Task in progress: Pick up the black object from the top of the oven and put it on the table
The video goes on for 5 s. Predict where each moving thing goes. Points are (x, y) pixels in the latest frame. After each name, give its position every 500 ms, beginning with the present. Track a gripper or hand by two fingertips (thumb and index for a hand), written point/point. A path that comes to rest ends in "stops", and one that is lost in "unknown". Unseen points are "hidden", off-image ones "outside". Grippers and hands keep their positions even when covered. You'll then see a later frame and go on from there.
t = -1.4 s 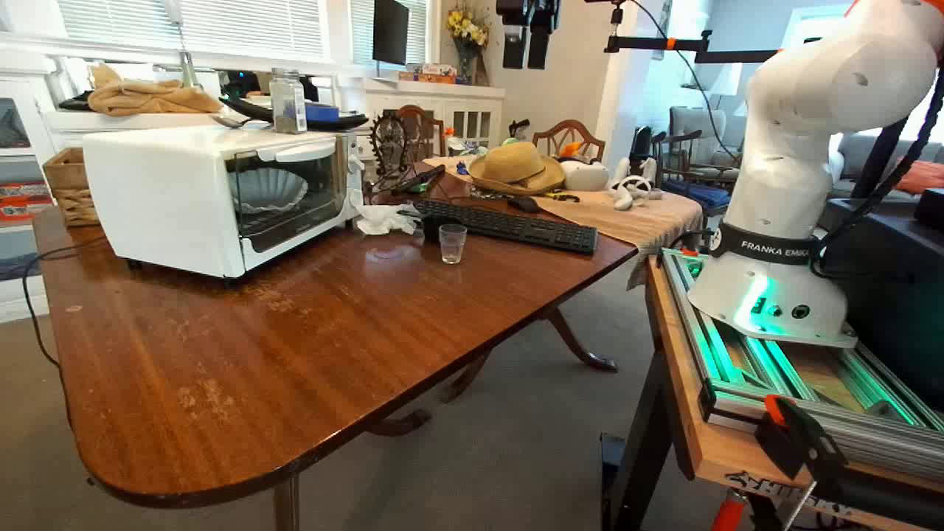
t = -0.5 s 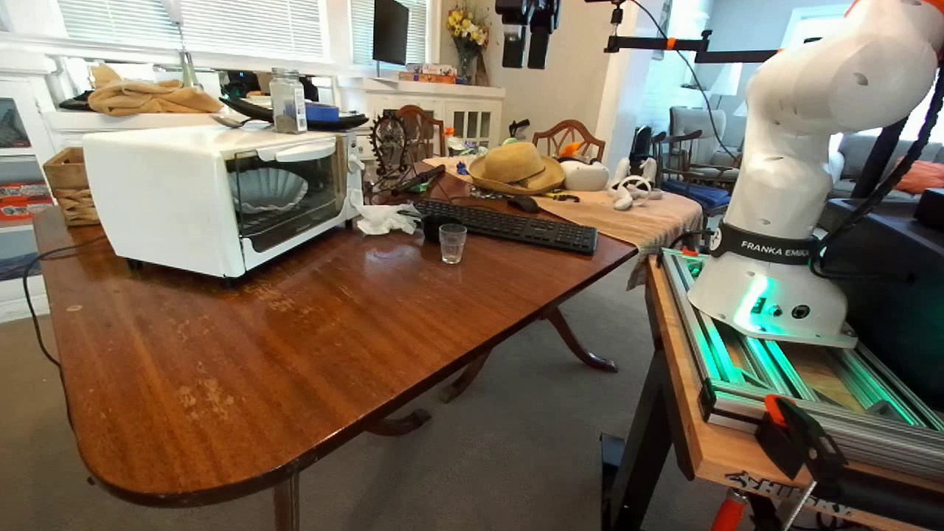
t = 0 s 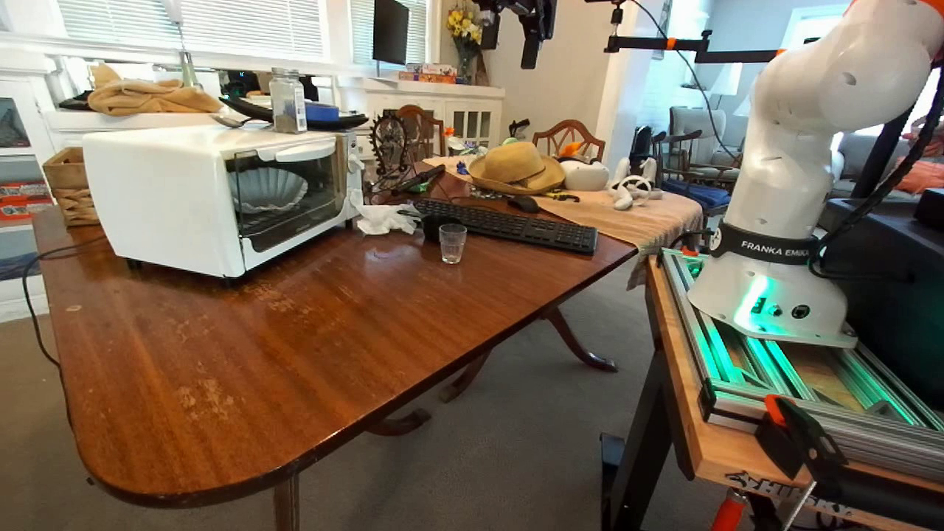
gripper: (526, 69)/(490, 53) (525, 73)/(486, 51) (510, 89)/(474, 66) (509, 87)/(473, 64) (510, 87)/(474, 64) (505, 70)/(475, 51) (448, 53)/(421, 32) (423, 55)/(393, 25) (443, 66)/(410, 38) (440, 80)/(408, 51) (429, 137)/(401, 112)

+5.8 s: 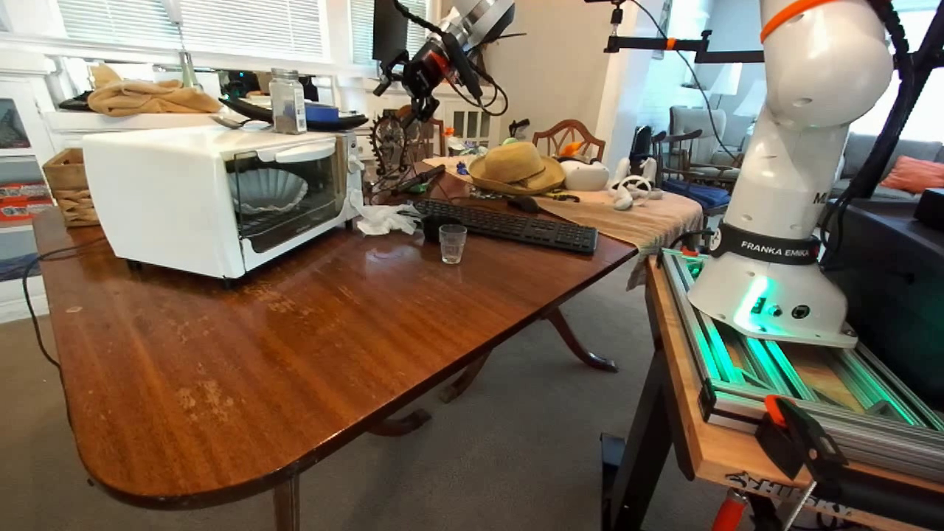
black curved tray: (293, 115) (293, 115) (293, 115) (293, 115) (291, 114) (290, 112) (292, 112) (304, 105) (327, 97) (366, 118) (407, 145)
blue tape roll: (314, 112) (314, 112) (314, 112) (314, 111) (313, 107) (312, 104) (317, 114) (330, 103) (341, 88) (370, 110) (403, 139)
gripper: (402, 128)/(378, 98) (400, 133)/(381, 101) (392, 133)/(381, 113) (381, 125)/(371, 106) (367, 126)/(360, 112) (358, 129)/(354, 121) (356, 126)/(354, 123) (368, 121)/(366, 118) (384, 106)/(382, 103) (412, 122)/(410, 119) (444, 143)/(442, 141)

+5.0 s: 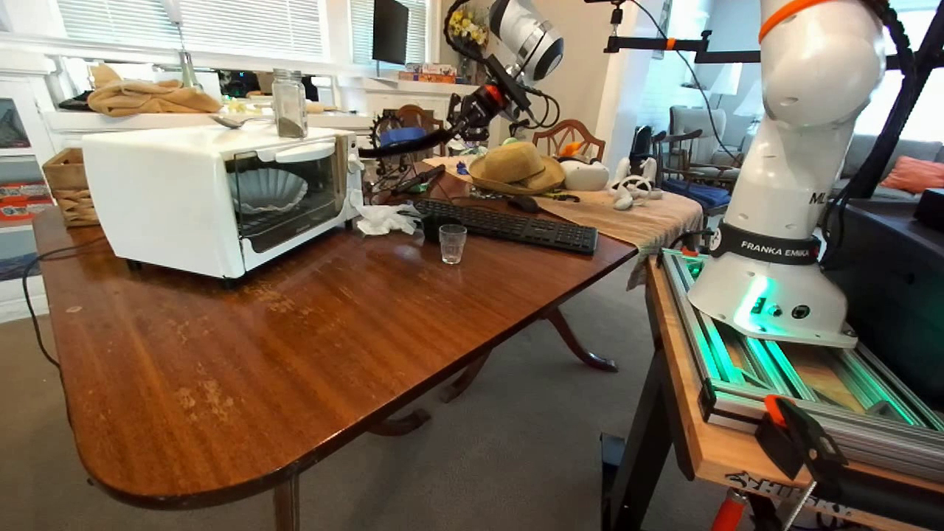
black curved tray: (407, 145) (424, 158) (441, 163) (444, 148) (442, 139) (440, 145) (434, 153) (424, 161) (414, 168) (415, 187) (423, 213)
blue tape roll: (403, 139) (425, 158) (442, 163) (447, 146) (446, 135) (445, 142) (437, 150) (425, 158) (412, 165) (414, 185) (426, 212)
gripper: (444, 143)/(442, 141) (465, 155)/(463, 153) (486, 162)/(483, 160) (495, 149)/(493, 147) (491, 139)/(489, 136) (491, 148)/(489, 145) (488, 154)/(486, 151) (484, 158)/(483, 155) (469, 171)/(467, 168) (458, 189)/(456, 186) (464, 214)/(461, 211)

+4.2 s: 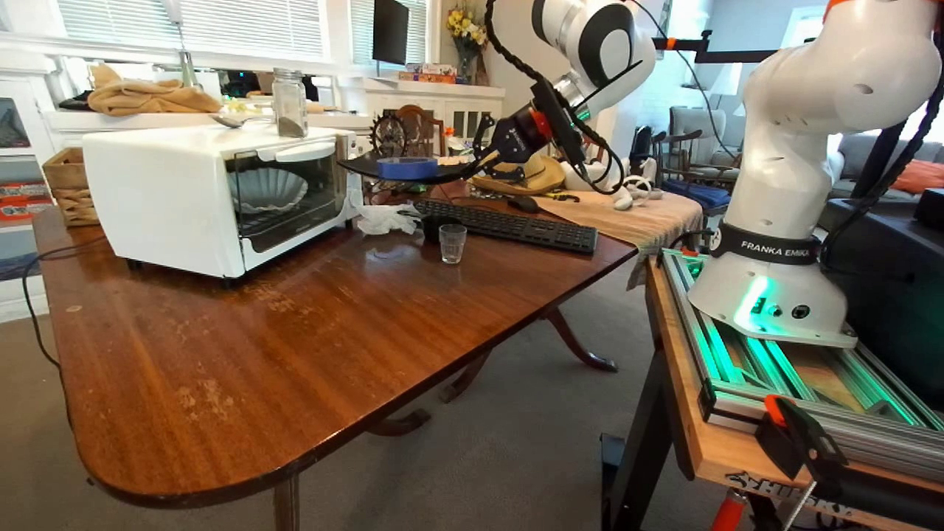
black curved tray: (410, 171) (418, 197) (426, 223) (435, 248) (456, 243) (458, 242) (430, 235) (402, 245) (389, 261) (383, 265) (379, 264)
blue tape roll: (407, 168) (419, 196) (430, 223) (443, 249) (469, 248) (475, 246) (449, 237) (419, 249) (402, 264) stops
gripper: (463, 179)/(461, 176) (458, 197)/(455, 194) (473, 226)/(470, 224) (495, 230)/(493, 229) (512, 225)/(511, 224) (514, 223)/(513, 222) (495, 220)/(494, 218) (463, 227)/(462, 225) (444, 238)/(443, 237) (435, 238)/(434, 236) (428, 230)/(428, 229)

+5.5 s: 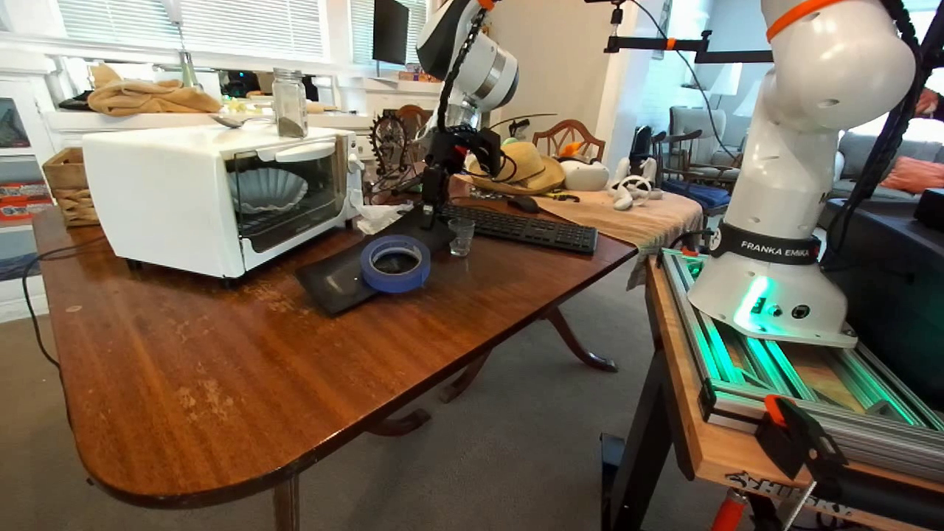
black curved tray: (376, 264) (375, 245) (371, 235) (363, 240) (354, 246) (345, 252) (336, 259) (331, 266) stops
blue tape roll: (395, 264) (396, 246) (394, 236) (388, 239) (382, 242) (372, 248) (361, 255) (353, 262) stops
human hand: (923, 91)/(913, 106) (883, 108)/(872, 121) (867, 118)/(856, 131) (888, 119)/(877, 133) (909, 119)/(897, 135) (919, 118)/(907, 134) (921, 114)/(909, 131) (923, 105)/(910, 123) (922, 102)/(909, 119) (926, 88)/(914, 106) outside
gripper: (428, 231)/(427, 230) (418, 222)/(417, 221) (424, 207)/(424, 205) (404, 204)/(404, 202) (392, 212)/(392, 210) (390, 227)/(389, 225) (386, 226)/(386, 225) (384, 232)/(383, 231) (394, 235)/(391, 233) (418, 249)/(403, 241) (443, 218)/(421, 212)

